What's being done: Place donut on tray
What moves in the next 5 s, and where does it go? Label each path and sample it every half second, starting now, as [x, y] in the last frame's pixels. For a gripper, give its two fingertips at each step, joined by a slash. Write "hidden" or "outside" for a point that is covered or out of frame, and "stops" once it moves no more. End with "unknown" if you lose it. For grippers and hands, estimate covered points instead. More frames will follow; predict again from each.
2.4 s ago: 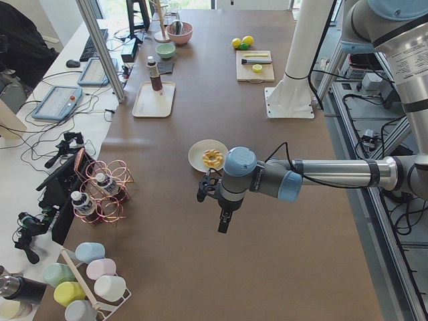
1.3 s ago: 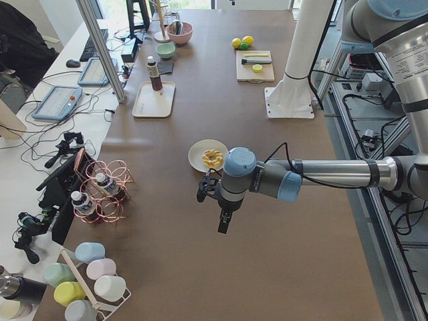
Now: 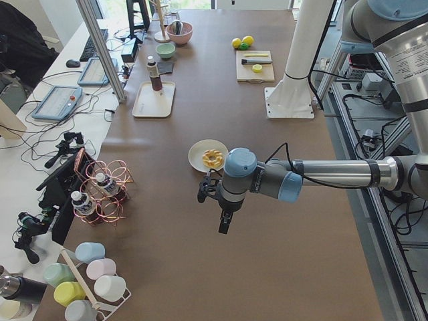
robot's left gripper: [222, 231]/[228, 209] [222, 230]/[228, 208] [217, 214]/[221, 197] [206, 198]/[211, 180] [205, 180]/[208, 163] [204, 175]/[206, 162] [204, 175]/[205, 165] [204, 176]/[205, 168] [204, 175]/[205, 168] [205, 175]/[206, 169] [206, 172]/[206, 171]

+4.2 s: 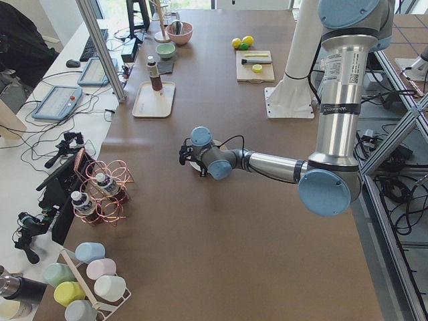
white round plate: [208, 156] [206, 152] [204, 148] [197, 141] [179, 125] [161, 108] [153, 102] stops
golden twisted donut: hidden hidden hidden hidden hidden [163, 109] [158, 104] stops
robot's left gripper: [205, 175]/[205, 168] [205, 173]/[206, 170] [206, 171]/[206, 170] [199, 155]/[199, 154] [179, 136]/[179, 135] [165, 121]/[165, 120] [161, 114]/[160, 113] [158, 113]/[158, 113] [162, 111]/[162, 110] [162, 111]/[162, 110] [163, 116]/[158, 107]

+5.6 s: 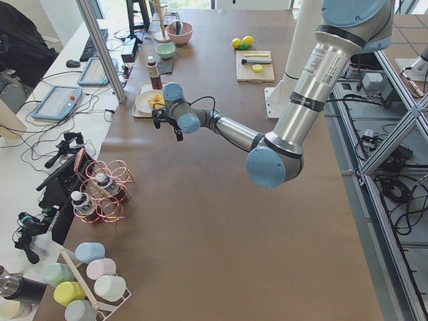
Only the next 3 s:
robot's left gripper: [179, 141]/[176, 127] [186, 177]/[190, 161] [201, 211]/[208, 191] [209, 229]/[216, 208] [214, 238]/[220, 216] stops
robot's right gripper: [233, 5]/[231, 0] [234, 5]/[231, 0] [234, 5]/[231, 0] [233, 5]/outside [231, 4]/outside [227, 5]/outside [224, 6]/[222, 1]

